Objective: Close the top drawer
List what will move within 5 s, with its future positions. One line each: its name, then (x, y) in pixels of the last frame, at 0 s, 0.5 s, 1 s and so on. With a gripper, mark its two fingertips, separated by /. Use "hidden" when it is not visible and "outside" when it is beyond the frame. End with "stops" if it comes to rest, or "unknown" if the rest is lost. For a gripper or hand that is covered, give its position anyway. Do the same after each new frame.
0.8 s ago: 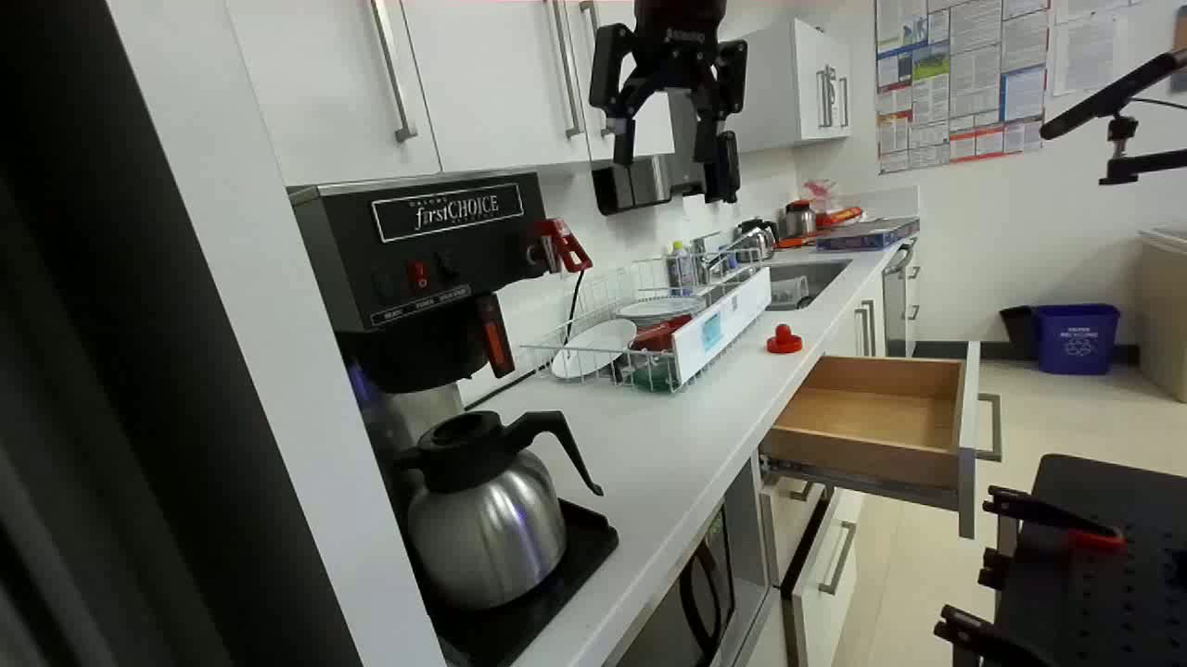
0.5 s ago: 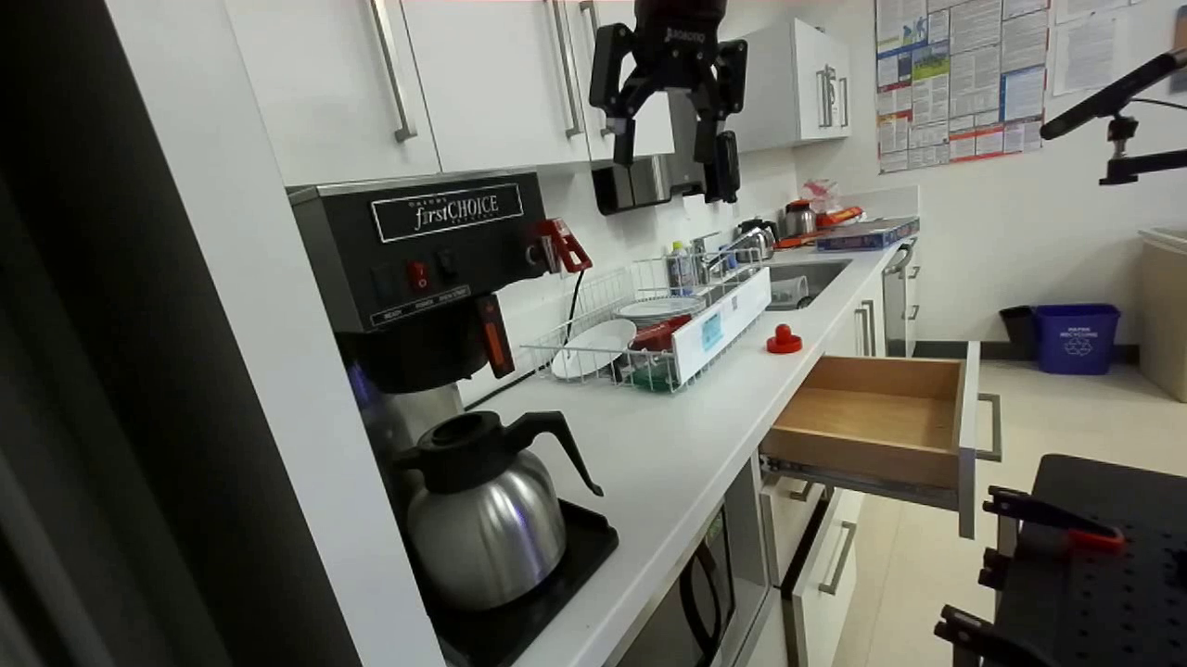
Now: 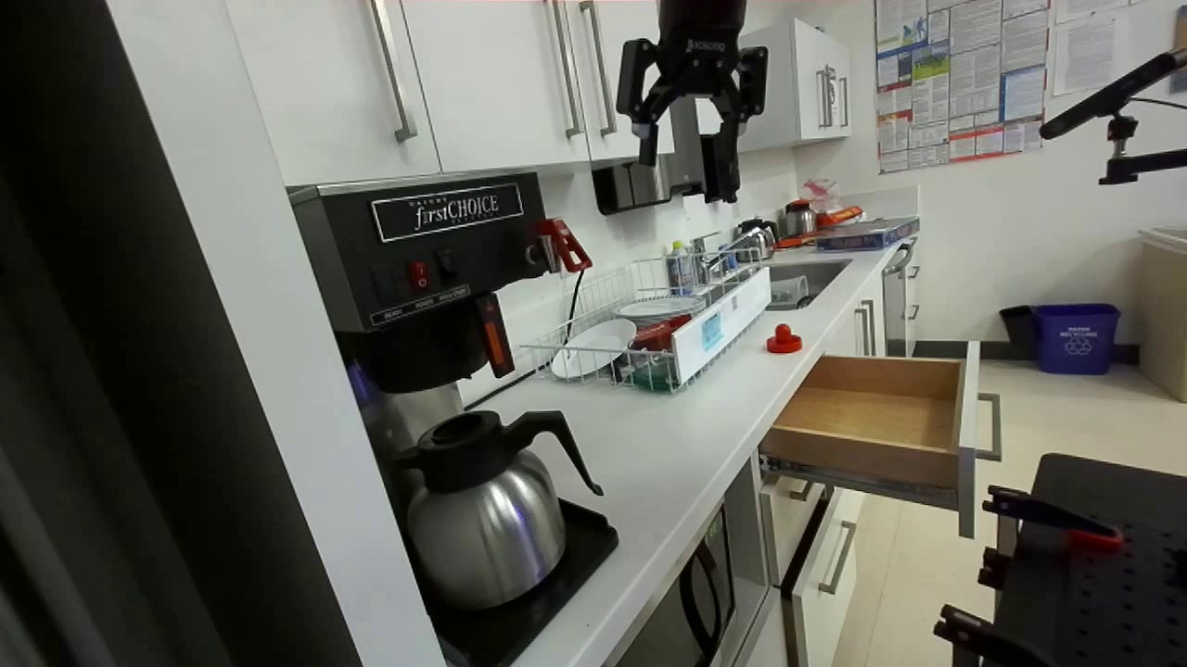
gripper: (722, 162)/(651, 164) (827, 209)/(759, 212) (935, 245)/(863, 248) (949, 246)/(875, 248) (998, 243)/(922, 250) (1063, 279)/(984, 286) (1079, 333)/(1029, 332) (1068, 364)/(1065, 364) (1086, 392)/(1085, 392) (1085, 395)/(1084, 395) (1056, 410)/(1055, 410)

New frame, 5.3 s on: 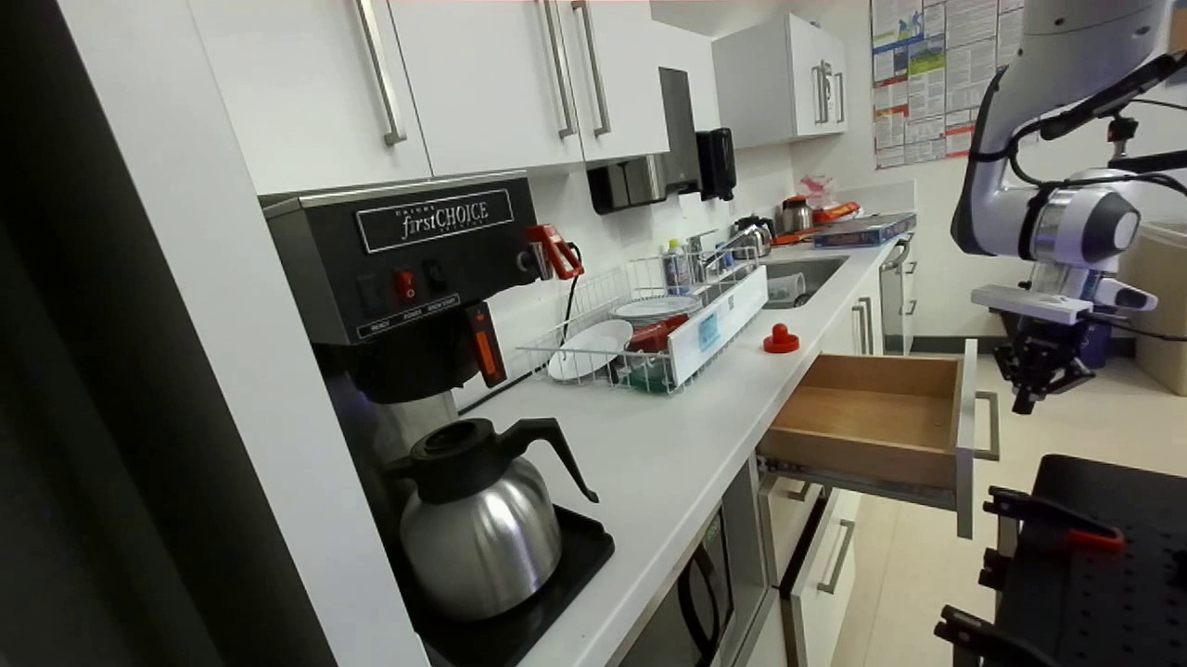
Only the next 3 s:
wooden drawer with white front: (879, 426) (849, 423) (818, 420) (788, 416) (759, 410) (747, 408) (747, 408)
gripper: (1023, 412)/(1022, 412) (978, 418)/(977, 418) (921, 404)/(920, 403) (859, 402)/(859, 402) (818, 392)/(818, 391) (825, 385)/(825, 385) (863, 358)/(862, 358)

